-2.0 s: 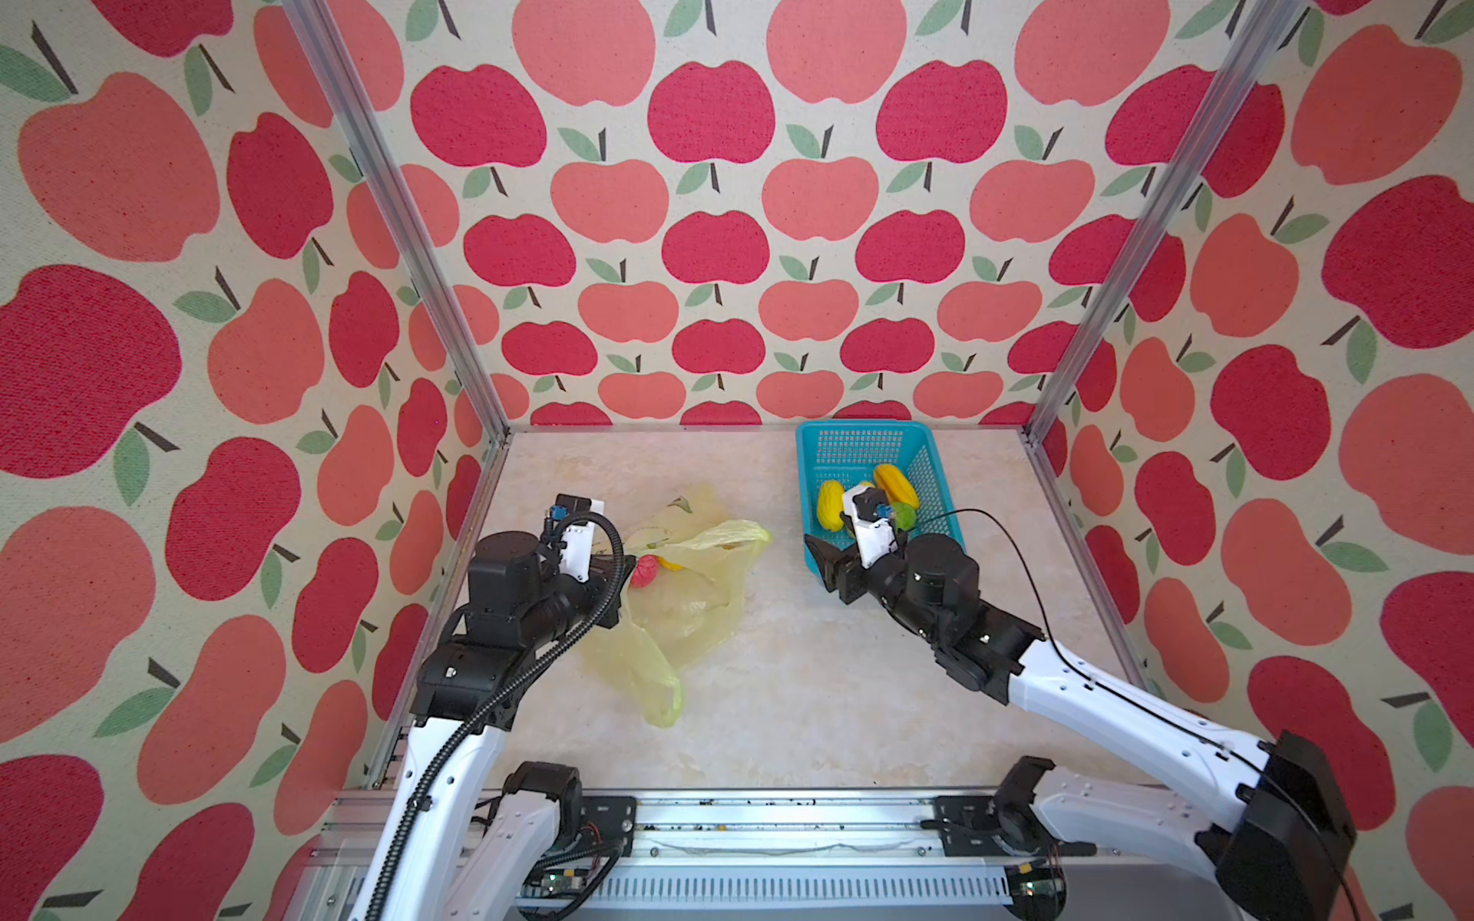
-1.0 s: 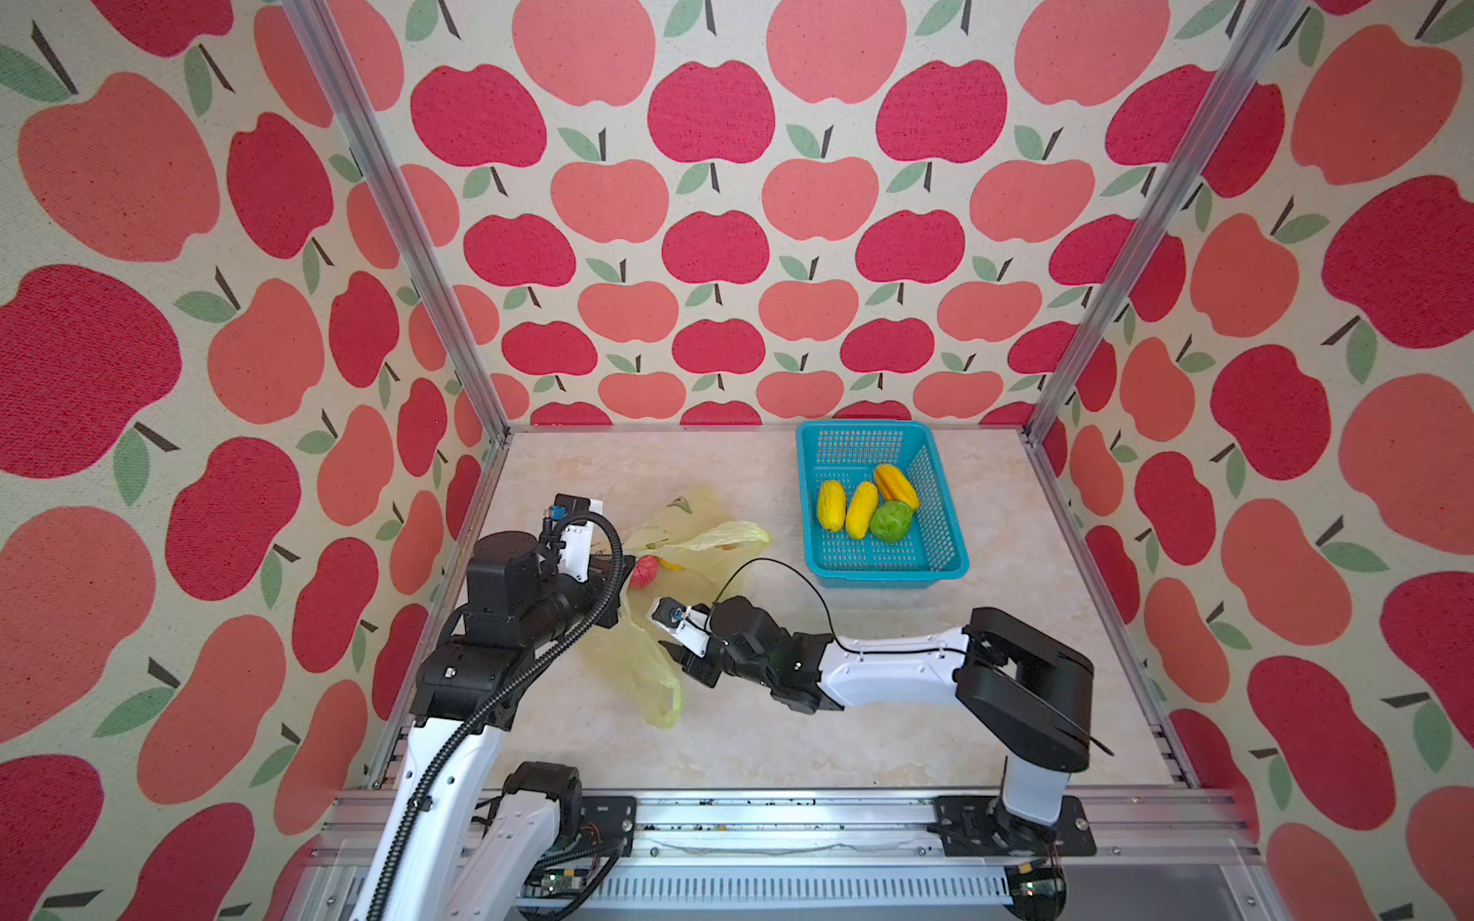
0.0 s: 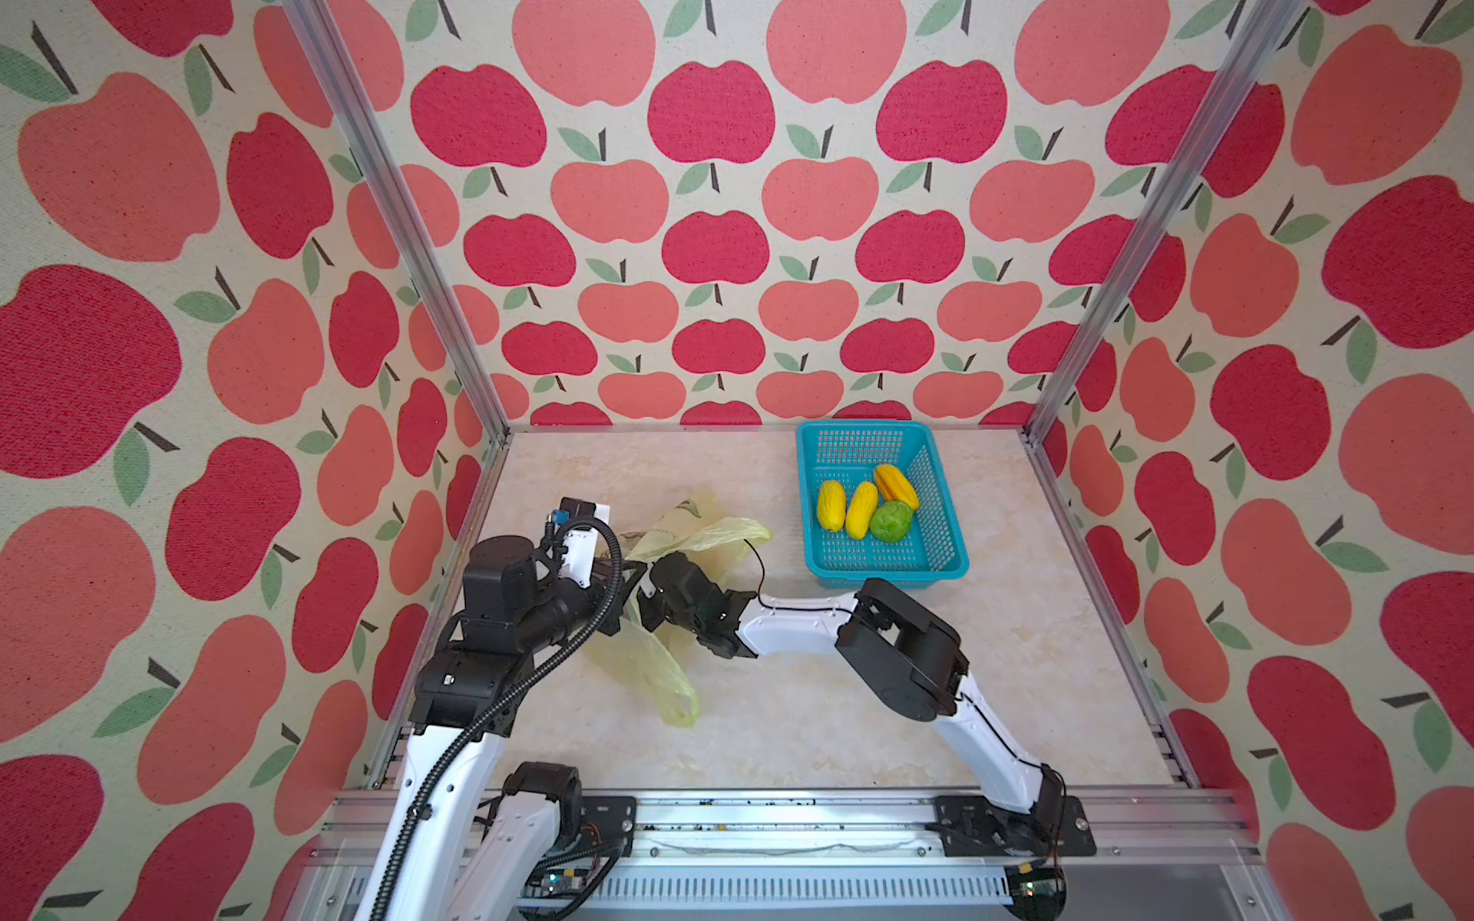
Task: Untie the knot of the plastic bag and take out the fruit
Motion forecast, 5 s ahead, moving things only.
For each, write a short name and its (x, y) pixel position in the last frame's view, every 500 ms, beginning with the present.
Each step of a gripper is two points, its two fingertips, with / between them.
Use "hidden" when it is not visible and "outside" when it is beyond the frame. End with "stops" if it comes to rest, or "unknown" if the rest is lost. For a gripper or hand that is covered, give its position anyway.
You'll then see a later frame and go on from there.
peach: hidden hidden hidden hidden hidden hidden hidden (652, 599) (709, 587) (831, 523) hidden
robot's right gripper: (607, 599)/(647, 565) (592, 606)/(630, 572) (614, 641)/(643, 604) (584, 666)/(609, 620) (553, 614)/(589, 573) (561, 605)/(596, 568) (605, 618)/(627, 594) (633, 609)/(656, 584) (683, 588)/(708, 562) (803, 519)/(834, 509) (847, 513)/(876, 513)

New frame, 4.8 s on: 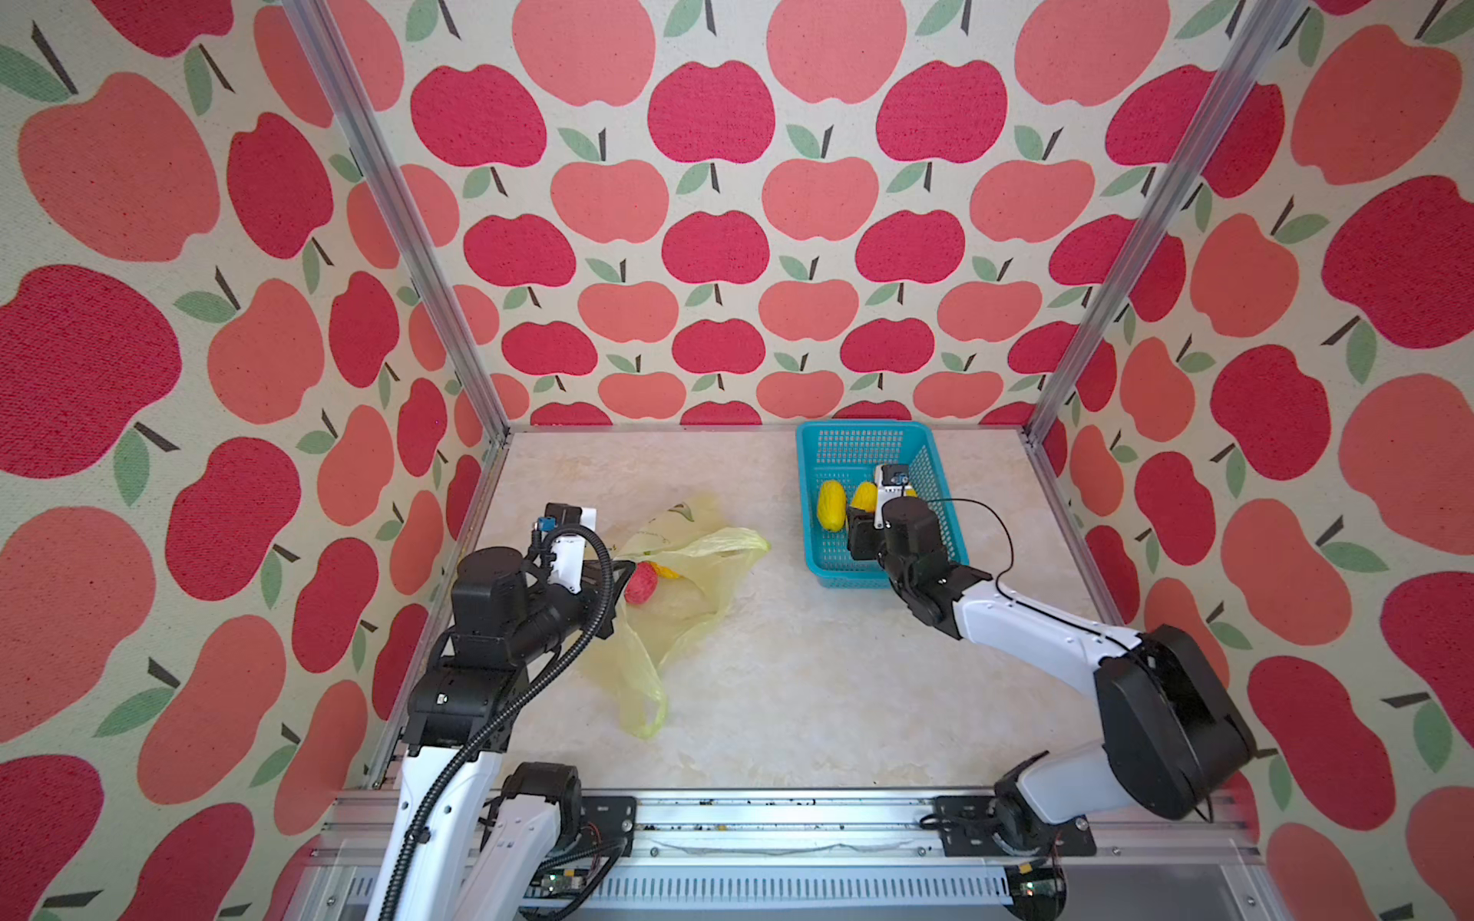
orange: (675, 564) (686, 573) (689, 573) (694, 571) (705, 569) (705, 569) (702, 569) (700, 569) hidden hidden hidden
robot's right gripper: (850, 511)/(880, 510) (837, 533)/(865, 533) (837, 530)/(885, 531) (734, 577)/(766, 548) (650, 656)/(662, 630) (688, 678)/(704, 637) (695, 693)/(707, 662) (628, 653)/(641, 633) (650, 622)/(669, 601) (619, 615)/(659, 578) (615, 594)/(657, 562)

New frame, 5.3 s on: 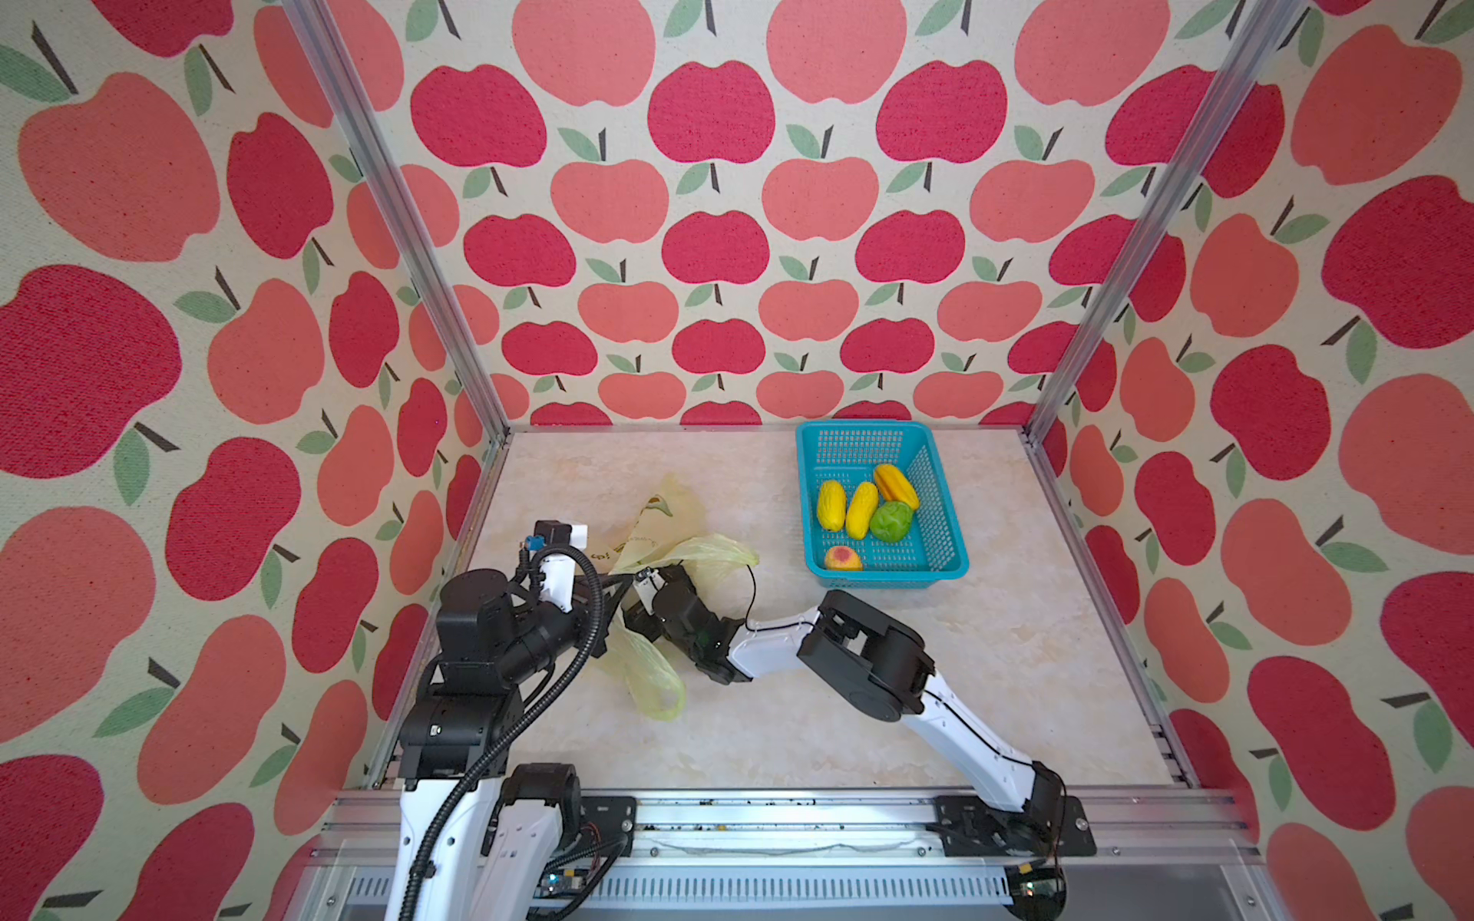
yellow plastic bag: (647, 596) (637, 601) (629, 608) (626, 613) (623, 614) (622, 615) (625, 617) (636, 622) (646, 632) stops
red apple: hidden hidden hidden hidden hidden hidden (640, 606) (691, 610) (795, 581) (891, 520) hidden
robot's left gripper: (629, 576)/(630, 576) (631, 576)/(632, 576) (631, 576)/(632, 576) (631, 576)/(632, 576) (641, 579)/(642, 579) (636, 576)/(637, 576) (637, 576)/(638, 576) (656, 584)/(656, 584) (684, 604)/(684, 604) (663, 587)/(664, 588) (663, 587)/(664, 588)
robot's right gripper: (613, 603)/(654, 570) (580, 594)/(620, 559) (570, 642)/(600, 600) (570, 661)/(596, 609) (533, 626)/(571, 579) (590, 616)/(630, 579) (621, 618)/(643, 594) (657, 619)/(681, 591) (778, 565)/(811, 541) (874, 508)/(905, 507) (865, 534)/(893, 536)

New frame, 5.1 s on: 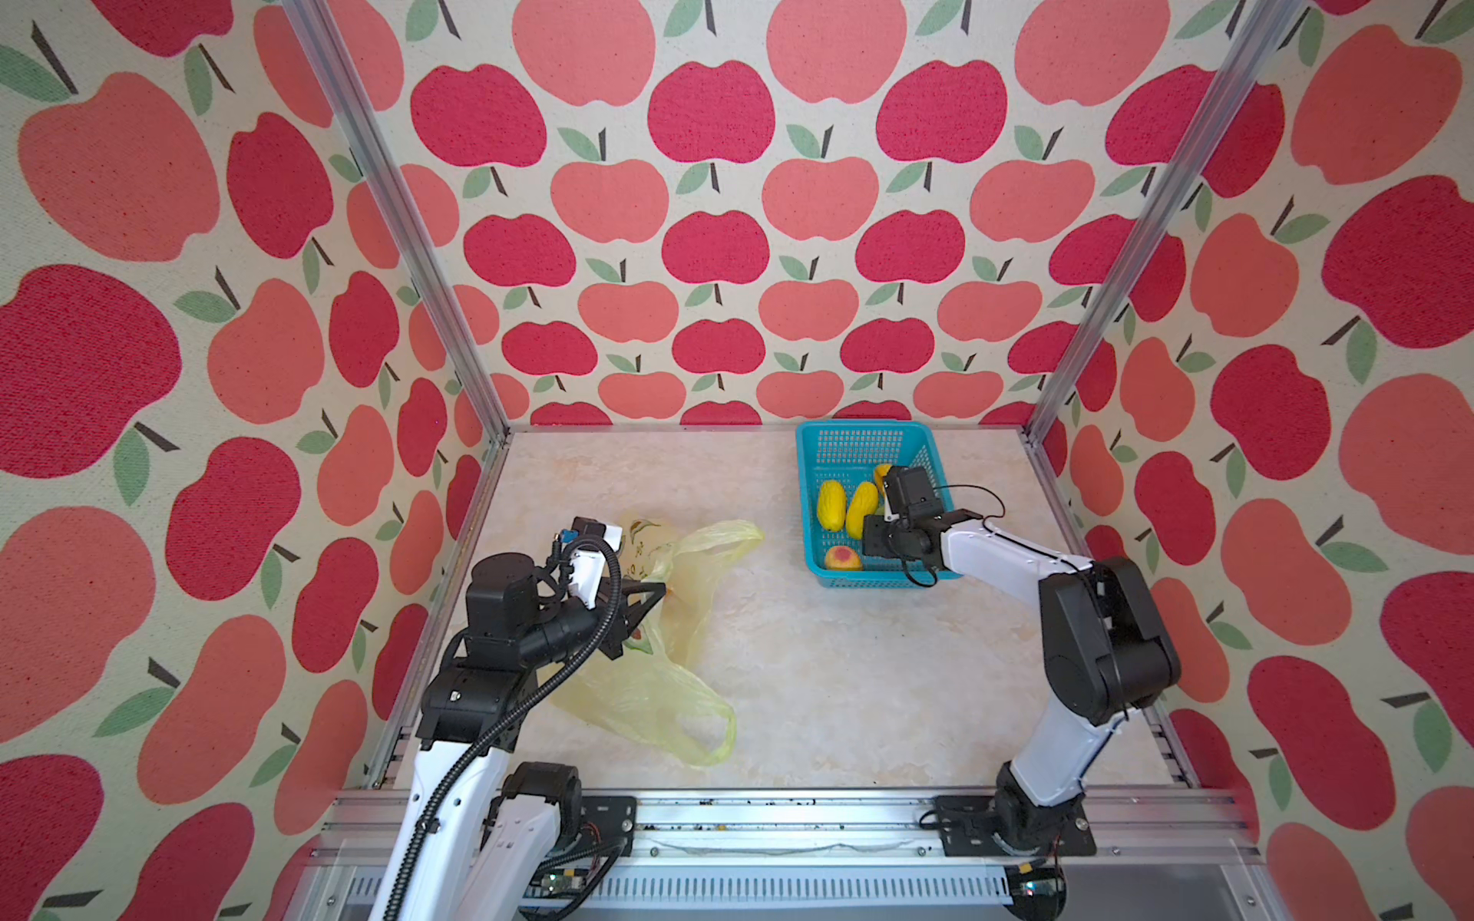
robot's left gripper: (663, 587)/(663, 588) (662, 587)/(662, 587) (661, 587)/(662, 587) (661, 587)/(662, 587) (661, 587)/(662, 587) (666, 524)/(666, 525) (669, 554)/(669, 554) (664, 561)/(665, 561) stops
robot's right gripper: (865, 537)/(894, 539) (850, 529)/(904, 526) (753, 583)/(795, 540) (718, 557)/(764, 520) (767, 518)/(789, 507) (839, 517)/(842, 516) (809, 571)/(860, 542) (795, 594)/(811, 574) (716, 607)/(725, 594) (685, 595)/(695, 584) (648, 587)/(682, 556)

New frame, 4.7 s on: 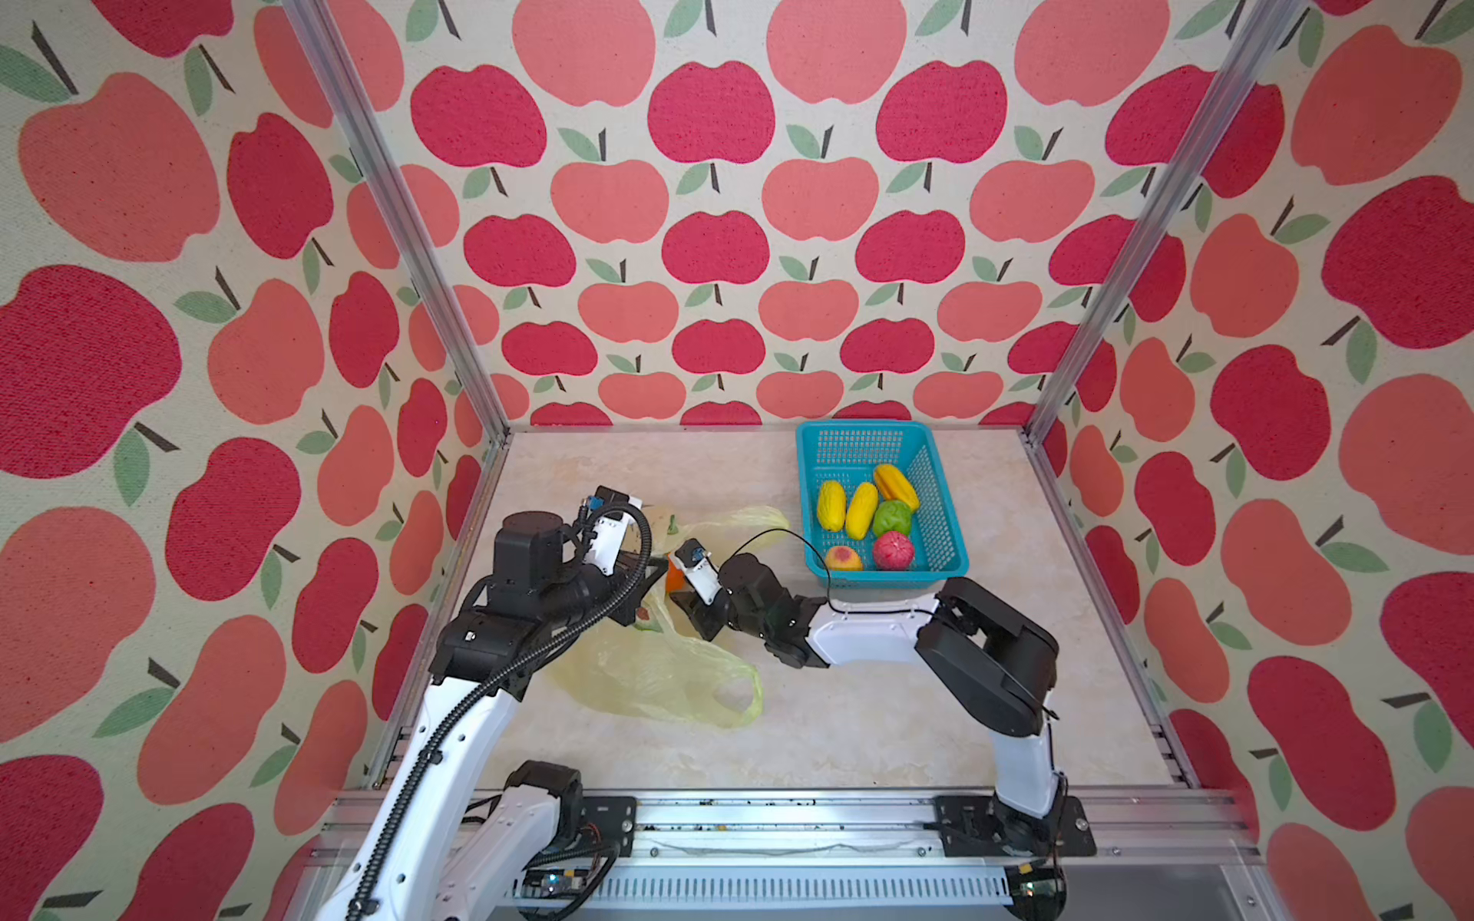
orange: (672, 573) hidden hidden (659, 564) (659, 566) hidden hidden hidden hidden (689, 578) (715, 579)
robot's right gripper: (671, 595)/(684, 581) (638, 580)/(675, 550) (656, 579)/(675, 565) (686, 574)/(697, 565) (670, 589)/(685, 575) (626, 593)/(664, 562) (627, 567)/(670, 541) (632, 569)/(674, 542) (638, 553)/(663, 539) (669, 591)/(692, 574) (691, 604)/(715, 583)

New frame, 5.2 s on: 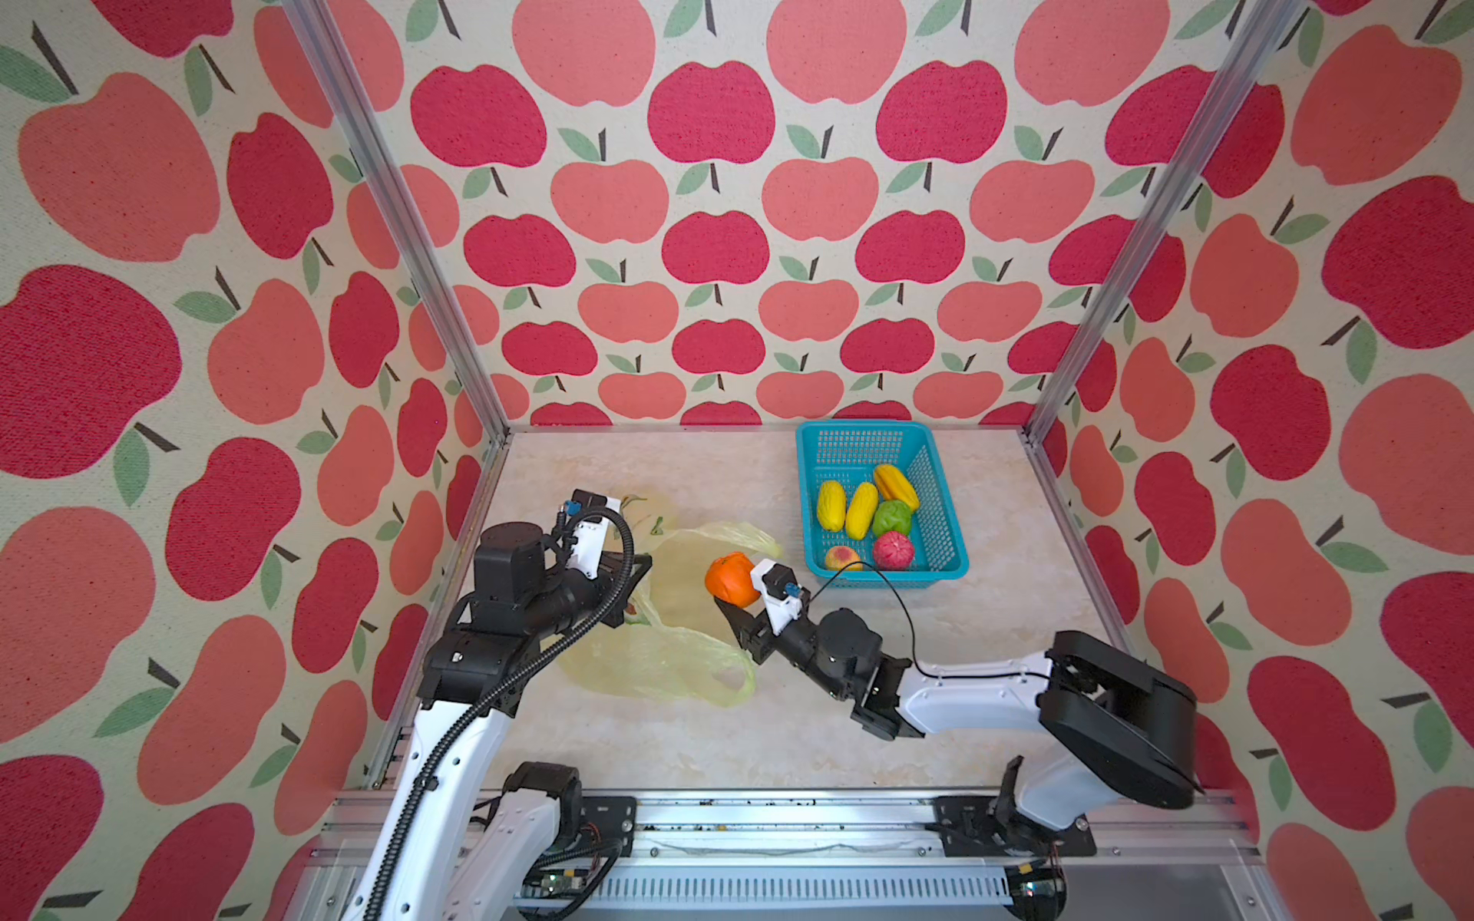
yellow plastic bag: (661, 610) (666, 610) (666, 610) (666, 610) (666, 610) (666, 610) (664, 611) (662, 612) (672, 609) (692, 604) (680, 602)
orange: (732, 580) (840, 531) (888, 512) (871, 528) (864, 541) stops
robot's left gripper: (649, 560)/(650, 560) (649, 561)/(650, 561) (650, 561)/(651, 561) (650, 563)/(651, 563) (647, 562)/(648, 563) (647, 564)/(648, 565) (646, 563)/(647, 563) (646, 563)/(646, 563) (641, 549)/(642, 549) (772, 526)/(773, 527) (694, 553)/(695, 554)
robot's right gripper: (718, 596)/(743, 573) (838, 532)/(871, 522) (873, 524)/(902, 526) (856, 531)/(890, 534) (857, 513)/(907, 521) (798, 483)/(845, 487) (771, 485)/(812, 489) (757, 562)/(765, 556) (755, 620)/(764, 601) (745, 625)/(755, 610) (724, 616)/(742, 598)

